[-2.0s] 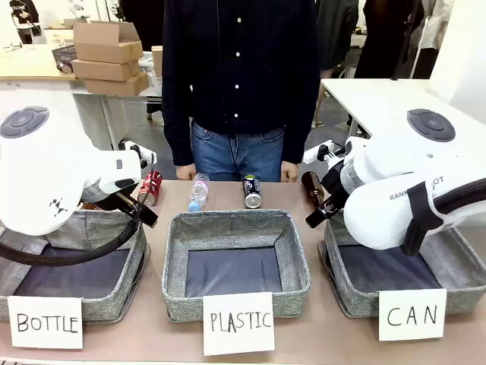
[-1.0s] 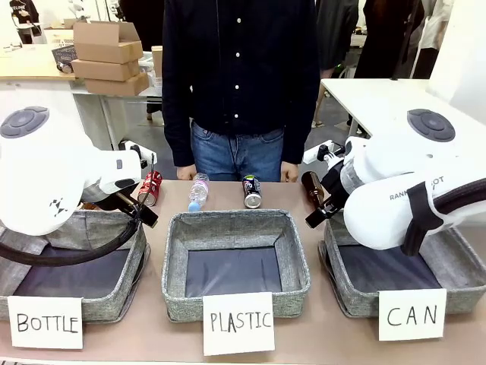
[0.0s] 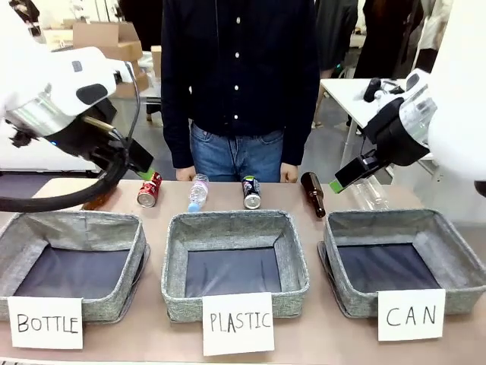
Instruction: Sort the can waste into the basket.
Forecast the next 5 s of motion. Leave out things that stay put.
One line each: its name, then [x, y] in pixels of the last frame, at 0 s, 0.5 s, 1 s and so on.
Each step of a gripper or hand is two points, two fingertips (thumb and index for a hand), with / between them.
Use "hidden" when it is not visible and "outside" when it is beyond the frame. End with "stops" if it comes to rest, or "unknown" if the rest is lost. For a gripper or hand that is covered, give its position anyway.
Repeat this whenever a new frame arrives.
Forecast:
brown glass bottle: [100, 191] [100, 191] [100, 191] [119, 153] [139, 114] [158, 76] hidden [190, 11] [106, 198] [71, 272] [58, 272]
hand on the left: [193, 181]/[188, 188] [194, 179]/[189, 186] [192, 180]/[188, 187] [184, 149]/[178, 156] [176, 117]/[169, 126] [169, 85]/[160, 95] outside [187, 4]/[175, 2] [113, 183]/[92, 199] [87, 253]/[54, 277] [171, 144]/[163, 151]
hand on the right: [283, 182]/[288, 186] [283, 181]/[289, 185] [283, 181]/[288, 185] [282, 180]/[288, 184] [282, 180]/[287, 184] [282, 179]/[287, 183] [282, 180]/[288, 184] [281, 180]/[286, 184] [280, 175]/[286, 180] stops
robot's left gripper: [151, 176]/[113, 165] [121, 124]/[113, 142] [66, 62]/[84, 111] [46, 52]/[70, 104] [48, 54]/[72, 105] stops
robot's right gripper: [364, 175]/[335, 186] [387, 180]/[385, 162] [430, 156]/[456, 109] [429, 166]/[454, 119] [429, 167]/[454, 121] [333, 164]/[316, 133] [315, 173]/[290, 151] [310, 163]/[283, 145] [273, 184]/[244, 178] [259, 191]/[231, 190] [264, 194]/[235, 195]

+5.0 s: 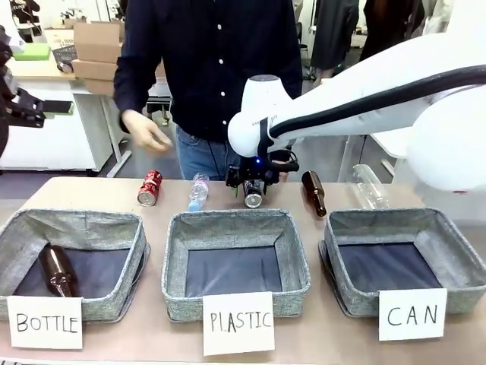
small water bottle with blue cap: [198, 192] [198, 192] [198, 192] [198, 192] [198, 192] [188, 183] hidden hidden [226, 243] [216, 271] [215, 269]
black Pepsi can: [251, 192] [251, 192] [252, 192] [254, 192] [252, 192] [264, 185] [341, 198] [393, 238] [394, 271] [388, 279] [392, 282]
hand on the left: [171, 144]/[163, 151] [179, 179]/[175, 187] [179, 179]/[175, 187] [181, 179]/[176, 187] [197, 156]/[186, 165] [200, 179]/[178, 188] outside outside [222, 225]/[213, 255] [216, 251]/[207, 279] [216, 170]/[210, 183]
hand on the right: [278, 176]/[282, 182] [268, 176]/[272, 182] [269, 176]/[272, 182] [270, 176]/[274, 182] [277, 179]/[283, 184] [283, 179]/[287, 184] [280, 180]/[286, 184] [283, 180]/[288, 184] [284, 177]/[287, 182] [284, 172]/[284, 179] [278, 178]/[282, 183]
robot's right gripper: [264, 194]/[235, 195] [262, 193]/[234, 194] [263, 195]/[235, 196] [255, 203]/[247, 203] [251, 201]/[250, 201] [268, 195]/[255, 195] [349, 202]/[337, 204] [404, 244]/[398, 246] [408, 240]/[396, 243] [409, 238]/[395, 241] [397, 216]/[393, 191]

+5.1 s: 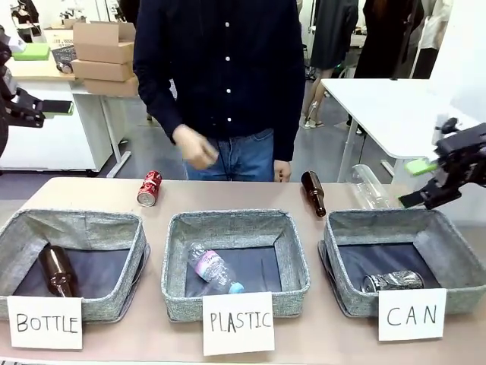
large clear plastic bottle: [369, 189] [369, 189] [369, 189] [369, 189] [370, 189] [370, 189] [312, 79] hidden hidden [229, 227] [238, 260]
hand on the left: [216, 154]/[210, 164] [180, 179]/[175, 187] [184, 179]/[178, 187] [181, 180]/[177, 187] [188, 180]/[183, 187] [195, 180]/[190, 186] [195, 180]/[190, 188] [193, 180]/[188, 188] [190, 179]/[185, 186] [188, 177]/[182, 184] [185, 177]/[180, 184]
hand on the right: [276, 179]/[282, 183] [269, 179]/[274, 183] [268, 179]/[274, 183] [275, 179]/[280, 183] [309, 180]/[329, 183] [343, 180]/[378, 182] [289, 83]/[336, 70] outside outside [240, 202]/[249, 220] [242, 202]/[254, 223]
robot's left gripper: [49, 55]/[72, 104] [49, 55]/[73, 105] [49, 55]/[73, 105] [49, 55]/[72, 105] [127, 104]/[107, 123] [129, 127]/[102, 135] [129, 127]/[102, 135] [126, 138]/[98, 142] [154, 173]/[129, 173] [161, 179]/[136, 182] [153, 192]/[146, 193]
robot's right gripper: [401, 207]/[404, 176] [408, 191]/[430, 151] [406, 194]/[424, 155] stops

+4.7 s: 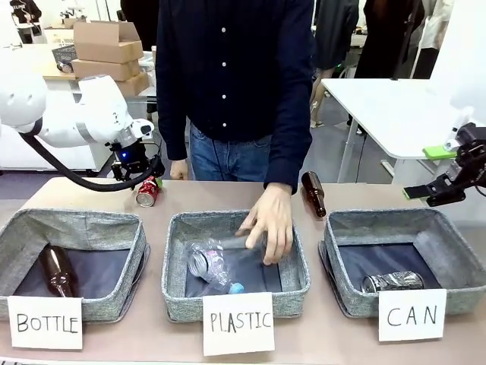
red soda can: [149, 189] [147, 189] [147, 189] [144, 148] [123, 159] [135, 166] [232, 174] [350, 192] [386, 210] [377, 229] [369, 249]
small water bottle with blue cap: [214, 268] [199, 268] [197, 264] stops
large clear plastic bottle: [232, 256] [243, 262] [238, 265] stops
hand on the left: [186, 176]/[181, 183] [184, 177]/[179, 184] [181, 179]/[176, 187] [175, 180]/[170, 188] [177, 180]/[172, 188] [183, 180]/[178, 188] [190, 180]/[186, 187] stops
hand on the right: [238, 233]/[249, 246] [245, 180]/[257, 208] [279, 179]/[284, 183] [264, 179]/[269, 183] [267, 180]/[273, 184] [282, 171]/[292, 176] [300, 168]/[317, 171] [299, 182]/[314, 182] outside outside outside
robot's left gripper: [161, 186]/[135, 188] [158, 189]/[140, 191] [158, 190]/[146, 191] [158, 154]/[147, 159] [135, 154]/[130, 162] [137, 153]/[132, 161] [255, 181]/[248, 180] [363, 198]/[359, 188] [400, 225]/[397, 214] [392, 224]/[389, 207] [382, 224]/[377, 203]
robot's right gripper: [407, 194]/[425, 155] [407, 194]/[425, 155] [407, 194]/[425, 155] [407, 194]/[425, 155] [407, 194]/[425, 155] [407, 194]/[425, 155] outside outside stops

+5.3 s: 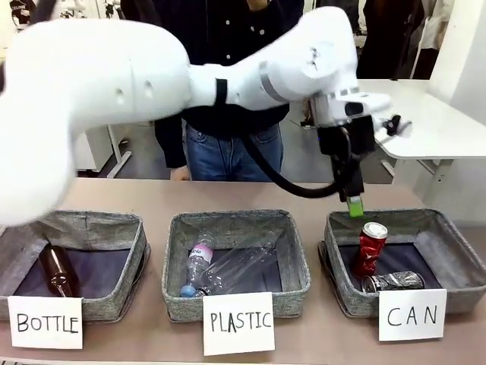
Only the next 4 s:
brown glass bottle: hidden hidden hidden hidden hidden [106, 205] [102, 218] [97, 240] [92, 261]
hand on the left: [188, 179]/[184, 186] [190, 179]/[185, 186] [202, 167]/[197, 176] [193, 168]/[183, 180] [163, 184]/[146, 196] [133, 199]/[110, 213] [132, 200]/[109, 214] [149, 192]/[134, 203] [166, 184]/[158, 193]
hand on the right: outside outside outside outside outside [279, 173]/[279, 178] [277, 174]/[278, 179] [273, 176]/[275, 181] [268, 178]/[273, 183]
robot's left gripper: [359, 214]/[351, 202] [299, 177]/[286, 179] [193, 123]/[192, 141] [20, 48]/[74, 94] [16, 86]/[67, 125] [13, 77]/[66, 117] stops
robot's right gripper: outside outside outside outside [430, 146]/[438, 89] [412, 145]/[417, 88] [417, 146]/[423, 88] stops

